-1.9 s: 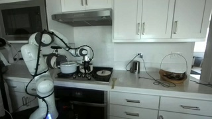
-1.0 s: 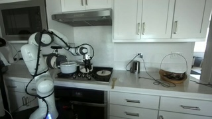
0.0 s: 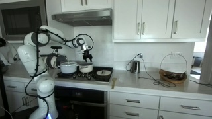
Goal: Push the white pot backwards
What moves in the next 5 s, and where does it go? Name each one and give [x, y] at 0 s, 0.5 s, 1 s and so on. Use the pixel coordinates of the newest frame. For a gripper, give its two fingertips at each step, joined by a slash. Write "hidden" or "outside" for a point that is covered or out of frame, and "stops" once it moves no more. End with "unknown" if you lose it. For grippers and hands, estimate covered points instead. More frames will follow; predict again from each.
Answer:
gripper: [91, 62]/[87, 62] [89, 61]/[83, 61] [88, 63]/[82, 63] [90, 66]/[84, 66] [89, 66]/[83, 66] [87, 66]/[81, 66] [86, 67]/[79, 67] [85, 68]/[78, 68] [85, 69]/[79, 69] [86, 69]/[79, 69] [86, 69]/[81, 69]

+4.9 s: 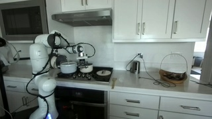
white pot: [86, 68] [86, 68] [85, 68] [86, 68] [86, 68] [87, 67] [89, 67] [90, 67] stops
gripper: [86, 69]/[80, 69] [86, 69]/[83, 69] [86, 68]/[82, 69] [86, 69]/[83, 69] [87, 69]/[84, 69] [89, 68]/[87, 68] stops

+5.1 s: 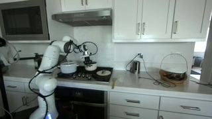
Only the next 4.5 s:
gripper: [90, 67]/[88, 68] [90, 67]/[88, 67] [90, 66]/[88, 66] [89, 66]/[87, 67] [89, 67]/[87, 67] [89, 66]/[87, 67] [91, 65]/[87, 66] [92, 64]/[87, 65] [92, 61]/[88, 62] [93, 58]/[88, 58]

